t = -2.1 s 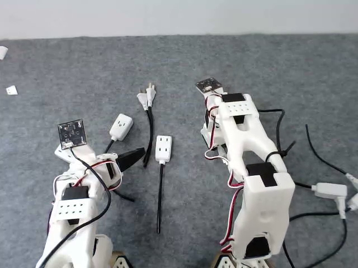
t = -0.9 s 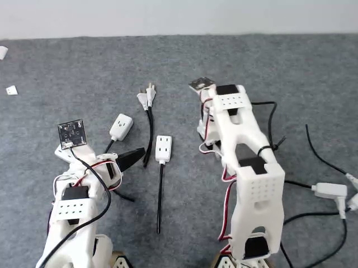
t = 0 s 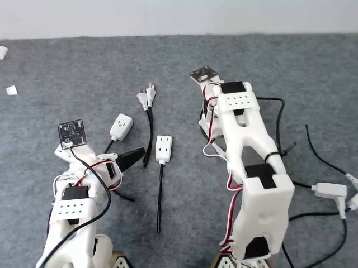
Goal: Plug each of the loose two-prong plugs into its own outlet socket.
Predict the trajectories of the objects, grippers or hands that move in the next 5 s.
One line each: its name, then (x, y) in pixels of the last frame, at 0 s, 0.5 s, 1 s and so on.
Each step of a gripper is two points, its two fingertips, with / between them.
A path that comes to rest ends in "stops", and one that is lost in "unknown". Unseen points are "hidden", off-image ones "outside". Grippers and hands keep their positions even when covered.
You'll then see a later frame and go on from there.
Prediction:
white plug with black cord: (208, 128) (209, 130) (222, 125) (234, 118) (238, 116) (245, 115) (249, 116) (247, 118) (240, 120) (237, 121) (237, 122)
right gripper: (210, 142)/(225, 136) (219, 150)/(232, 142) (230, 149)/(245, 141) (239, 142)/(250, 137) (241, 140)/(252, 136) (246, 138)/(258, 135) (251, 141)/(264, 140) (247, 144)/(261, 142) (237, 146)/(252, 143) (234, 145)/(248, 143) (233, 145)/(246, 143)

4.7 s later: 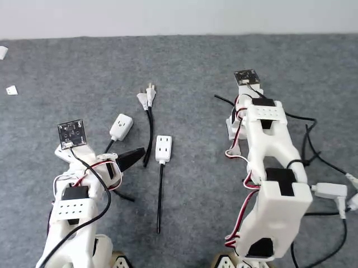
white plug with black cord: (237, 122) (236, 123) (236, 124) (235, 125) (235, 127) (210, 128) (168, 127) (146, 125) (155, 123) (163, 120) (166, 116)
left gripper: (101, 157)/(145, 150) (101, 157)/(145, 150) (101, 157)/(145, 150) (101, 157)/(145, 150) (101, 158)/(145, 151) (102, 162)/(141, 160) (103, 169)/(135, 175) (104, 172)/(130, 182) (105, 171)/(125, 180) (106, 169)/(120, 177) (106, 163)/(117, 168)
right gripper: (234, 145)/(247, 143) (231, 145)/(246, 143) (228, 145)/(245, 144) (230, 146)/(244, 145) (233, 148)/(245, 146) (213, 151)/(224, 148) (178, 155)/(188, 151) (158, 156)/(167, 151) (159, 153)/(169, 147) (161, 149)/(171, 143) (161, 144)/(172, 139)

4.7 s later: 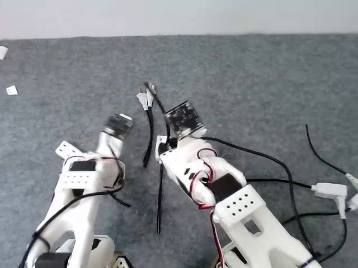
white plug with black cord: (166, 119) (167, 114) (167, 109) (167, 104) (168, 117) (163, 117) (160, 115) (158, 114) (155, 112) (154, 113) (186, 105)
white socket with black cord: (162, 176) (162, 176) (162, 176) (162, 176) (162, 177) (162, 177) (162, 178) (161, 179) (162, 178) (168, 176) (196, 168)
left gripper: (106, 169)/(119, 175) (106, 159)/(116, 164) (105, 149)/(113, 152) (105, 140)/(110, 140) (103, 140)/(107, 140) stops
right gripper: (161, 147)/(172, 142) (161, 142)/(172, 137) (162, 137)/(172, 133) (162, 132)/(172, 128) (161, 140)/(171, 136) (160, 142)/(170, 138) (158, 145)/(168, 141) (156, 149)/(166, 145) (156, 149)/(166, 144) (160, 146)/(170, 142) (188, 136)/(198, 132)

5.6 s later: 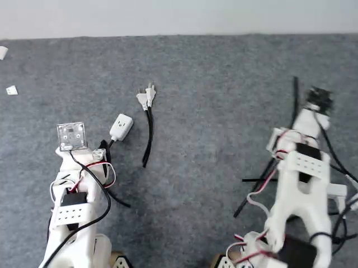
white plug with black cord: (295, 116) (322, 121) (301, 124) (280, 127) (267, 128) stops
white socket with black cord: (268, 170) (278, 184) (275, 180) (272, 177) stops
white socket with black cord: (107, 150) (107, 150) (107, 150) (107, 150) (107, 150) (108, 152) (128, 161) (159, 175) (169, 181) stops
left gripper: (102, 141)/(106, 142) (103, 147)/(107, 147) (105, 139)/(119, 141) (106, 132)/(131, 134) (109, 128)/(137, 133) (112, 130)/(131, 135) (130, 138)/(145, 143) (158, 151)/(173, 155) (164, 156)/(179, 158) (163, 159)/(197, 164) (165, 158)/(186, 167)
right gripper: (282, 141)/(292, 144) (302, 147)/(312, 152) (289, 151)/(302, 155) (276, 154)/(293, 157) (268, 156)/(287, 158) stops

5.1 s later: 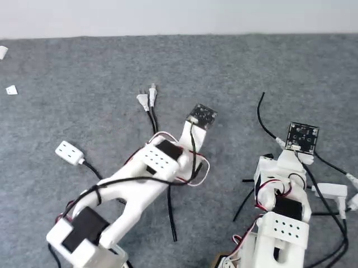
white socket with black cord: (169, 182) (143, 177) (116, 172) (106, 166) (96, 160) (86, 154) (86, 154) (85, 153) (83, 151) (82, 148) (88, 147)
white plug with black cord: (152, 124) hidden hidden hidden hidden (133, 123) stops
white plug with black cord: (155, 119) (147, 118) (139, 118) (134, 116) (129, 114) (125, 112) stops
left gripper: (166, 157)/(182, 167) (142, 154)/(158, 160) (118, 150)/(134, 153) (101, 146)/(117, 147) (84, 142)/(100, 141) (68, 138)/(83, 135) (69, 138)/(94, 129) (69, 138)/(101, 125) (65, 136)/(92, 123) (63, 134)/(85, 122) (70, 131)/(91, 123)

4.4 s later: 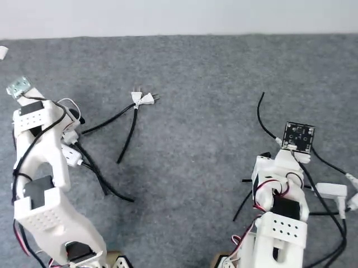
white socket with black cord: (81, 149) (86, 147) (92, 145) (113, 149) (135, 176) (142, 188) (144, 190) stops
left gripper: (62, 135)/(84, 122) (69, 131)/(90, 122) (76, 128)/(96, 123) (100, 128)/(119, 126) (126, 152)/(142, 152) (135, 164)/(150, 164) (112, 165)/(133, 159) (81, 165)/(110, 151) (55, 162)/(86, 143) (42, 159)/(70, 139) (41, 158)/(69, 138)
right gripper: (267, 154)/(284, 157) (265, 154)/(282, 157) (263, 155)/(280, 157) (263, 154)/(280, 156) (263, 154)/(280, 156) (263, 154)/(280, 156) (245, 150)/(262, 149) (223, 146)/(239, 142) (186, 139)/(203, 133) (141, 139)/(158, 133) (124, 143)/(139, 136)

